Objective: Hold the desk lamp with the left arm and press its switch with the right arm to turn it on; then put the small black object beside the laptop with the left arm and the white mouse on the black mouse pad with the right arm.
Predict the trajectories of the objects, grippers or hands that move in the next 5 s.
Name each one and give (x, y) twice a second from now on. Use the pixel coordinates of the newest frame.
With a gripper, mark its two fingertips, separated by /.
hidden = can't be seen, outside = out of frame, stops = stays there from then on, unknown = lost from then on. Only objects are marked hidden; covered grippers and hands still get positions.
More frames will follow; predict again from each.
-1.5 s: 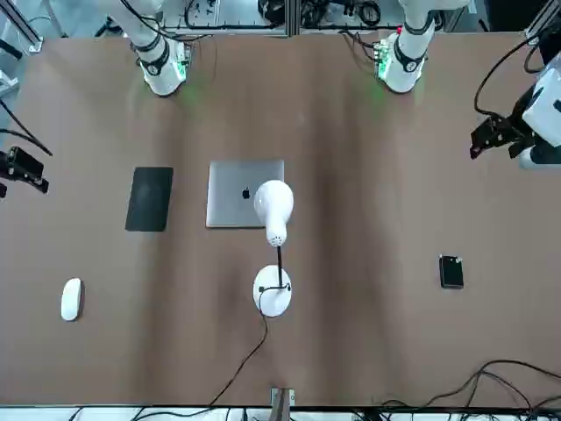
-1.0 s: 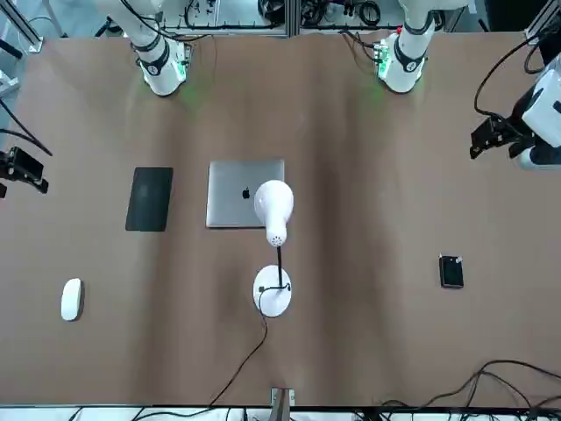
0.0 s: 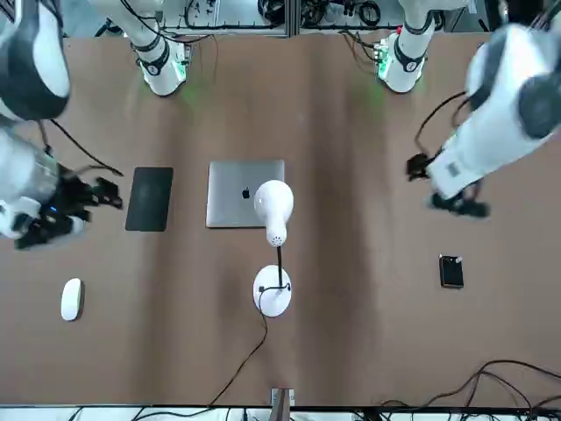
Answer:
left gripper: (120, 205)/(89, 218) (163, 227)/(143, 239) (207, 248)/(197, 260) (244, 265)/(243, 277) (257, 265)/(255, 276) (267, 267)/(265, 277) (263, 276)/(261, 286) stops
right gripper: (410, 177)/(440, 184) (366, 204)/(390, 214) (322, 231)/(339, 243) (285, 255)/(298, 269) (280, 265)/(294, 280) (275, 274)/(290, 289) (273, 280)/(288, 293) stops

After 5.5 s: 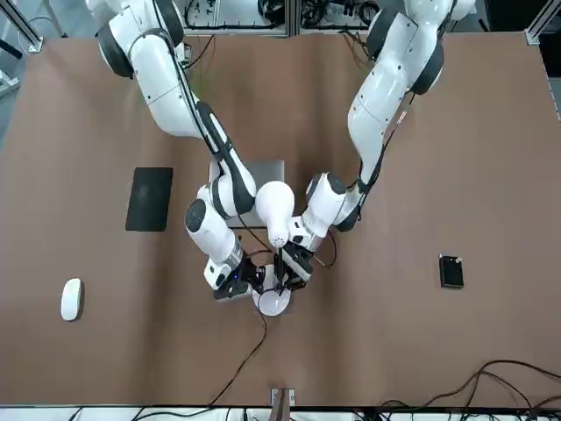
left gripper: (264, 278)/(262, 289) (266, 276)/(264, 286) (269, 273)/(266, 284) (265, 275)/(261, 288) (235, 289)/(231, 305) (181, 303)/(177, 317) (114, 307)/(94, 316) (76, 292)/(48, 300) (78, 287)/(51, 295) (83, 289)/(57, 296) (84, 294)/(59, 299)
right gripper: (276, 283)/(285, 291) (277, 284)/(286, 292) (278, 284)/(287, 292) (278, 284)/(287, 292) (276, 282)/(288, 292) (274, 275)/(296, 293) (283, 264)/(304, 286) (309, 263)/(331, 280) (361, 265)/(387, 275) (400, 268)/(427, 274) (426, 271)/(453, 275)

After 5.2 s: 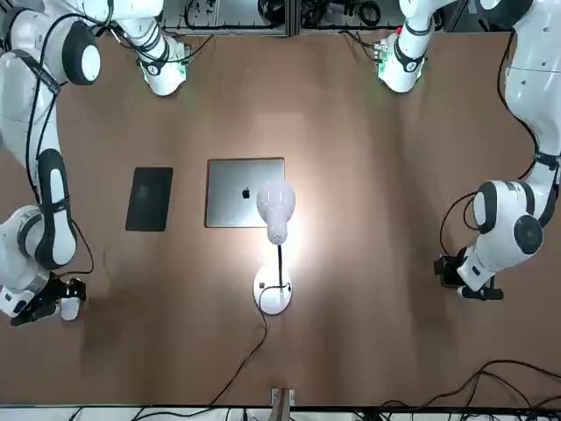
white computer mouse: (71, 299) (72, 299) (79, 297) (102, 279) (120, 239) (139, 200) (142, 198) (146, 200) stops
small black rectangular device: (451, 272) (451, 272) (450, 272) (447, 270) (432, 262) (418, 253) (359, 227) (325, 207) hidden hidden (310, 197)
left gripper: (84, 296)/(60, 300) (84, 297)/(61, 300) (90, 295)/(69, 298) (111, 277)/(91, 280) (129, 237)/(111, 240) (147, 197)/(130, 200) (150, 195)/(134, 198) (154, 198)/(134, 200) (146, 209)/(125, 211) (96, 224)/(65, 227) (54, 207)/(17, 209)
right gripper: (437, 272)/(464, 275) (440, 271)/(463, 275) (439, 271)/(462, 275) (435, 268)/(458, 273) (421, 260)/(444, 264) (407, 251)/(430, 256) (348, 225)/(370, 230) (315, 205)/(336, 209) (302, 199)/(323, 198) (299, 198)/(322, 196) (301, 203)/(326, 199)

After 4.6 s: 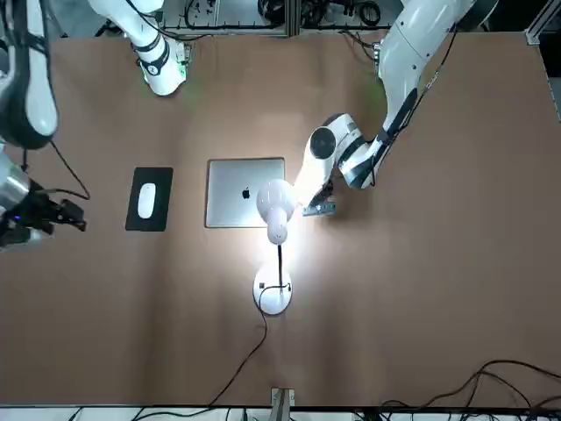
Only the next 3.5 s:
left gripper: (84, 227)/(51, 231) (46, 202)/(8, 204) (39, 197)/(0, 198) (40, 198)/(0, 199) (41, 200)/(0, 200) stops
right gripper: (299, 198)/(322, 196) (301, 205)/(327, 200) (341, 214)/(368, 212) (387, 213)/(418, 214) (430, 188)/(466, 186) (460, 139)/(501, 135) (466, 137)/(506, 136) (467, 151)/(507, 150)

